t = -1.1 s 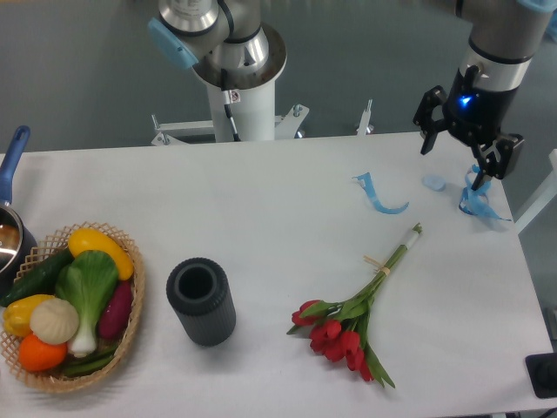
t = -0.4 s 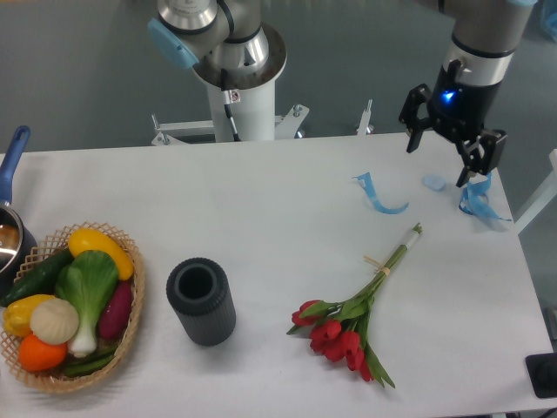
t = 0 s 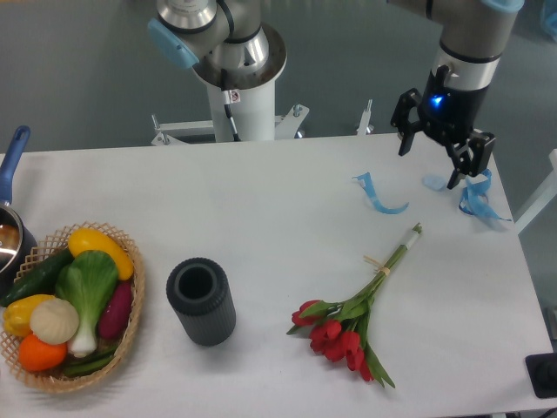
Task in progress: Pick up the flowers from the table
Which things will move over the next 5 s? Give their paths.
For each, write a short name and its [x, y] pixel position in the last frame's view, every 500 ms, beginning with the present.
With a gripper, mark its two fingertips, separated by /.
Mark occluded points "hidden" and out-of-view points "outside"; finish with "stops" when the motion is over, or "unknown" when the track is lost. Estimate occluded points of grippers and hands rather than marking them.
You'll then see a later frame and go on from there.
red tulip bouquet: [353, 313] [353, 313] [353, 313] [353, 313] [353, 313] [353, 313] [356, 320] [358, 327] [355, 310] [353, 293] [352, 284]
gripper: [451, 184]/[406, 154] [425, 203]/[382, 173] [401, 258]/[360, 230] [391, 282]/[353, 252] [385, 306]/[346, 278] [380, 311]/[342, 283] [372, 312]/[339, 288] [366, 310]/[359, 306] [373, 299]/[368, 297] [351, 278]/[345, 275] unknown

